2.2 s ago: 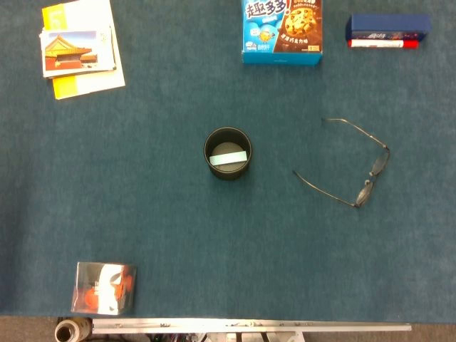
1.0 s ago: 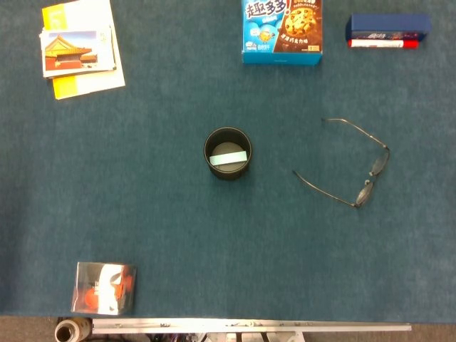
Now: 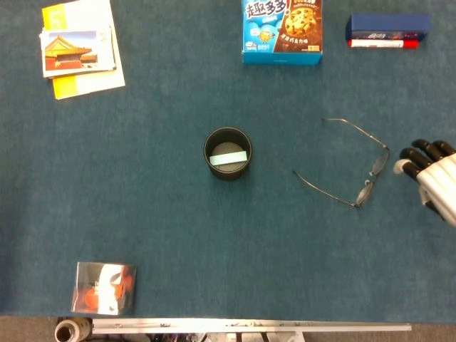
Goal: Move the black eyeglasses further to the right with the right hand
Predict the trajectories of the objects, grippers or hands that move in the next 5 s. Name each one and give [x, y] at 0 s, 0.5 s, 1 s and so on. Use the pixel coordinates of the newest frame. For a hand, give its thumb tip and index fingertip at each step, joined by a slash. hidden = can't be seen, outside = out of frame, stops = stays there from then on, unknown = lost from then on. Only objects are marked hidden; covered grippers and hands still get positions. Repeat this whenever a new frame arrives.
black eyeglasses: [353, 168] [353, 168] [353, 168] [353, 168] [362, 172] [373, 177] [386, 180] stops
five-fingered robot hand: [421, 187]/[395, 170] [404, 185]/[382, 173] [392, 186]/[371, 174] [382, 186]/[364, 175] [387, 190]/[371, 181] [393, 194]/[379, 187] [398, 197]/[382, 189] [398, 205]/[374, 193] [389, 215]/[358, 196] [346, 205]/[327, 188] [354, 191]/[337, 174]

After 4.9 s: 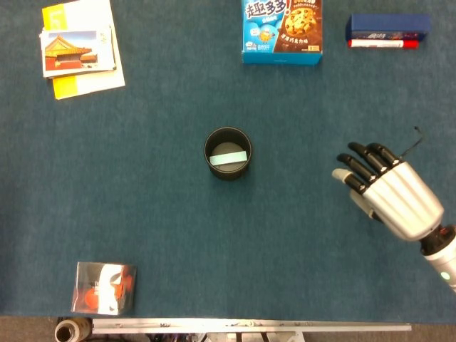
five-fingered robot hand: [351, 192]/[333, 174] [367, 190]/[349, 173] [376, 183]/[363, 166] [381, 185]/[367, 168] [383, 191]/[367, 174] [383, 186]/[369, 169] [380, 177]/[370, 161] [379, 178]/[370, 160] [380, 180]/[368, 162] [379, 183]/[364, 163] [396, 164]/[378, 141]

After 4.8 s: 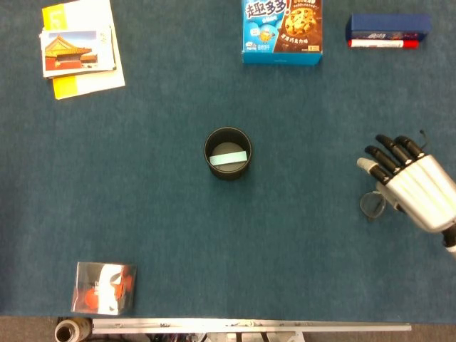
five-fingered robot hand: [378, 184]/[358, 162] [425, 134]/[410, 108] [450, 113]/[442, 73] [438, 119]/[426, 81] [419, 133]/[405, 97] [408, 153]/[391, 120] [398, 172]/[378, 140] [385, 178]/[371, 154] [385, 180]/[371, 161] [395, 183]/[376, 154] outside

